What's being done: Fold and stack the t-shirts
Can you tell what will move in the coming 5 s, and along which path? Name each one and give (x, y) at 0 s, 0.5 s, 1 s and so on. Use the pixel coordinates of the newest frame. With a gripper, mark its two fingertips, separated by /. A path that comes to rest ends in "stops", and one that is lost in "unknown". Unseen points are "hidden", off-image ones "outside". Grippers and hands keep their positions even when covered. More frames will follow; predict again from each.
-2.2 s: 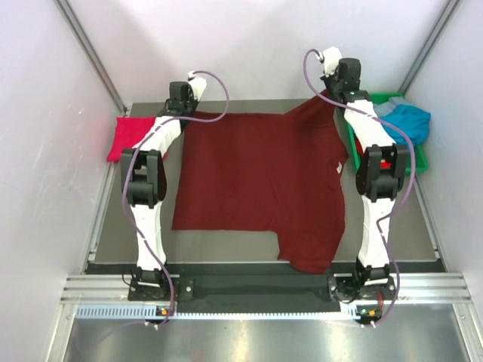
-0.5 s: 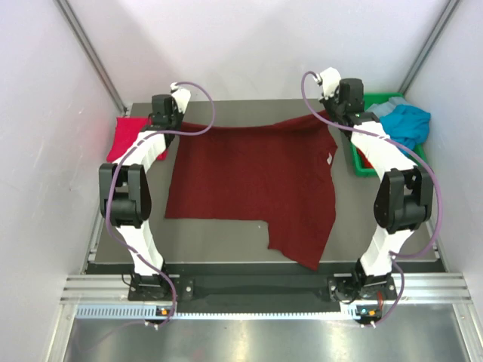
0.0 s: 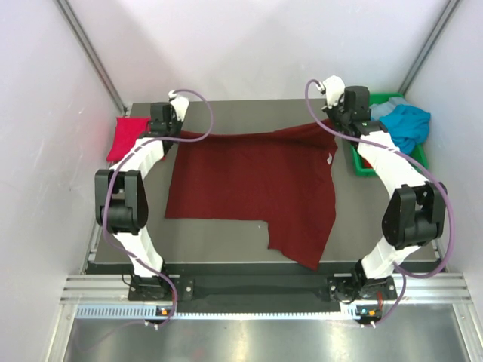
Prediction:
robot's left gripper: (171, 133)/(171, 133) (173, 149)/(173, 149) (167, 147)/(179, 149) (203, 137)/(212, 138) (211, 152)/(220, 152) stops
robot's right gripper: (336, 117)/(336, 117) (334, 132)/(334, 132) (323, 146)/(332, 140) (301, 132)/(309, 127) (296, 149)/(302, 146) (295, 161)/(300, 159) (285, 165)/(291, 161) (295, 154)/(301, 151) (295, 154)/(301, 150) (297, 154)/(297, 154) (297, 157)/(297, 157)

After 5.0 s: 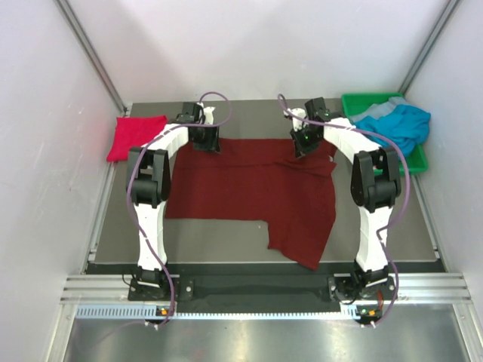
dark red t-shirt: (261, 188) (261, 188) (261, 188) (261, 188) (261, 187) (263, 182) (266, 172) (265, 168) stops
robot's left gripper: (211, 151)/(220, 152) (210, 150)/(219, 150) (209, 150)/(218, 150) (197, 142)/(208, 144) (197, 143)/(207, 144) (197, 136)/(207, 137) (197, 130)/(208, 131) (197, 124)/(208, 125) (174, 114)/(188, 116) (166, 158)/(181, 159) (149, 167)/(172, 165)
robot's right gripper: (296, 157)/(296, 157) (284, 180)/(285, 179) (284, 173)/(288, 171) (305, 145)/(310, 144) (309, 157)/(316, 156) (310, 148)/(316, 147) (309, 137)/(317, 136) (308, 135)/(319, 133) (324, 132)/(337, 123) (323, 211)/(328, 196) (324, 236)/(326, 221)

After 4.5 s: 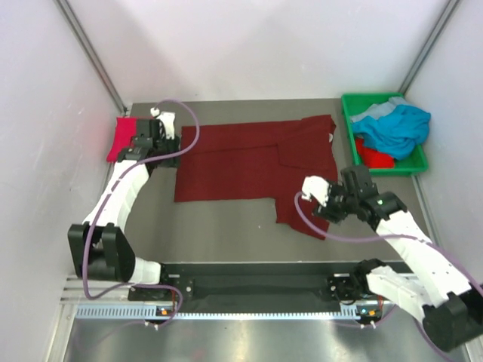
dark red t-shirt: (265, 168) (265, 168) (265, 168) (265, 168) (265, 168) (263, 165) (261, 163) (261, 162) (261, 158) (260, 153) (258, 146)
robot's left gripper: (165, 159)/(179, 160) (152, 167)/(170, 166) (155, 170)/(172, 167) (152, 171)/(170, 167) (153, 171)/(171, 167) (160, 185)/(177, 180) (169, 205)/(183, 197) (180, 196)/(180, 196) (179, 182)/(179, 182) (177, 166)/(177, 166) (176, 144)/(176, 144)
robot's right gripper: (323, 214)/(328, 198) (324, 238)/(326, 223) (321, 243)/(321, 228) (322, 243)/(322, 230) (323, 229)/(323, 229) (316, 204)/(316, 204) (313, 197)/(313, 197) (317, 191)/(317, 191) (323, 168)/(323, 168) (322, 147)/(322, 147) (316, 115)/(316, 115)

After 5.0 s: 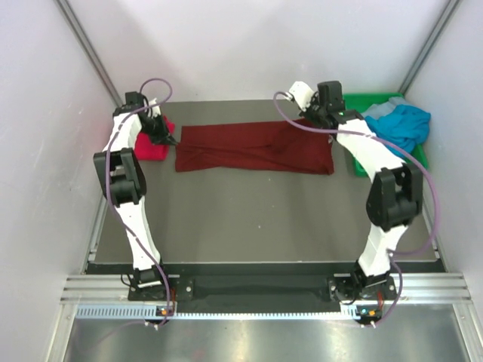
dark red t-shirt: (258, 146) (258, 146) (258, 146) (258, 146) (258, 146) (259, 146) (260, 146) (260, 150) (262, 156) (259, 160) (259, 160)
robot's left gripper: (176, 144)/(176, 144) (178, 140)/(188, 137) (168, 157)/(184, 151) (172, 167)/(188, 162) (181, 169)/(190, 167) (182, 168)/(182, 168) (177, 168)/(177, 168) (174, 168)/(174, 168) (174, 183)/(175, 183) (159, 185)/(181, 181) (175, 176)/(175, 176)
robot's right gripper: (316, 115)/(316, 115) (312, 118)/(314, 116) (329, 134)/(342, 128) (326, 168)/(336, 165) (327, 172)/(332, 171) (331, 171)/(331, 171) (339, 170)/(339, 170) (341, 177)/(341, 177) (342, 179)/(342, 179) (346, 179)/(351, 177) (339, 163)/(345, 162)

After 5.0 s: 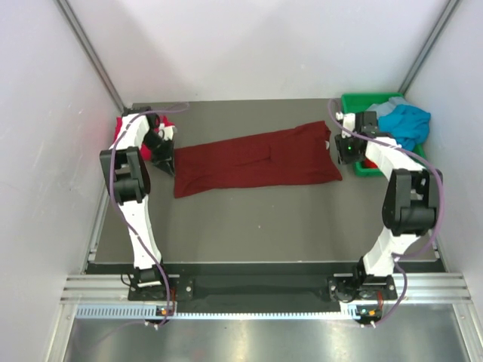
robot's left gripper: (174, 175)/(174, 175) (170, 180)/(182, 178) (173, 168)/(183, 167) (184, 171)/(184, 171) (171, 171)/(173, 171) (164, 164)/(179, 163) (186, 180)/(198, 178) (186, 191)/(198, 189) (185, 195)/(197, 194) stops
robot's right gripper: (340, 162)/(347, 161) (331, 164)/(338, 162) (331, 165)/(338, 163) (331, 165)/(338, 163) (331, 169)/(338, 167) (330, 165)/(337, 164) (323, 138)/(329, 136) (304, 139)/(310, 138) (305, 134)/(311, 133) (307, 136)/(312, 135) (310, 136)/(310, 136)

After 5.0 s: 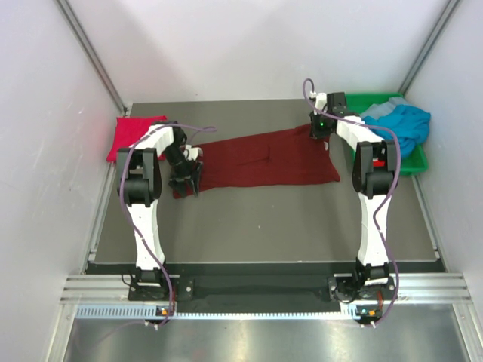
robot's left gripper: (185, 197)/(197, 196) (185, 198)/(196, 197) (183, 198)/(195, 198) (183, 199)/(195, 199) (184, 201)/(195, 200) (184, 201)/(195, 200) (184, 201)/(195, 200) (181, 195)/(192, 196) (176, 192)/(183, 192) (180, 189)/(188, 189) (182, 193)/(182, 193)
robot's right gripper: (310, 136)/(310, 136) (315, 131)/(315, 131) (316, 130)/(318, 130) (314, 130)/(317, 129) (312, 134)/(312, 134) (315, 132)/(315, 132) (319, 128)/(319, 128) stops

